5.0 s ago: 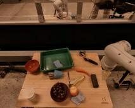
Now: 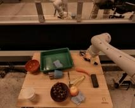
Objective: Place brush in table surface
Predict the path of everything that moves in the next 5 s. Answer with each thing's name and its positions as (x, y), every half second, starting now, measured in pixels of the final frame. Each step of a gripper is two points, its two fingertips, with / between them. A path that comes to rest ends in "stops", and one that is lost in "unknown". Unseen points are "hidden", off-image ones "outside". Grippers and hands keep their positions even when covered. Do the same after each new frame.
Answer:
robot's right gripper: (92, 63)/(87, 51) (92, 62)/(87, 50) (91, 61)/(86, 50) (91, 61)/(86, 50) (91, 61)/(86, 51) (90, 62)/(85, 51) (89, 63)/(84, 53) (89, 63)/(84, 53) (89, 62)/(86, 52) (87, 62)/(86, 52) (86, 62)/(87, 52)

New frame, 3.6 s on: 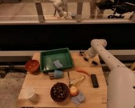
black-handled dish brush: (88, 58) (88, 58) (88, 58) (88, 58) (88, 58) (88, 58) (88, 57) (88, 57) (88, 56) (87, 56) (87, 55)
robot's right gripper: (89, 63)/(85, 52) (89, 62)/(86, 51) (87, 62)/(87, 52) (86, 62)/(88, 52) (87, 62)/(89, 53) (86, 63)/(88, 54) (86, 61)/(87, 55) (86, 59)/(86, 58) (87, 56)/(87, 56) (87, 55)/(87, 55) (87, 54)/(87, 54)

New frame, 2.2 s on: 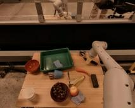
black-handled dish brush: (88, 58) (88, 58) (88, 57) (88, 56) (88, 56) (87, 55) (87, 55) (87, 54) (87, 54) (88, 52) (88, 50)
robot's right gripper: (86, 63)/(89, 53) (86, 63)/(88, 54) (86, 60)/(87, 57) (86, 58)/(86, 58) (86, 56)/(87, 55) (87, 54)/(87, 54) (87, 54)/(87, 54) (87, 54)/(87, 54) (87, 54)/(87, 53) (87, 52)/(88, 52) (88, 50)/(88, 50)

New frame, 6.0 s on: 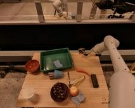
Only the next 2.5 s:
black-handled dish brush: (89, 53) (89, 57) (88, 60) (88, 60) (88, 60) (87, 60)
robot's right gripper: (88, 53)/(89, 52) (89, 57)/(89, 56) (89, 60)/(89, 59) (88, 63)/(88, 59) (88, 66)/(88, 56) (86, 65)/(86, 55)

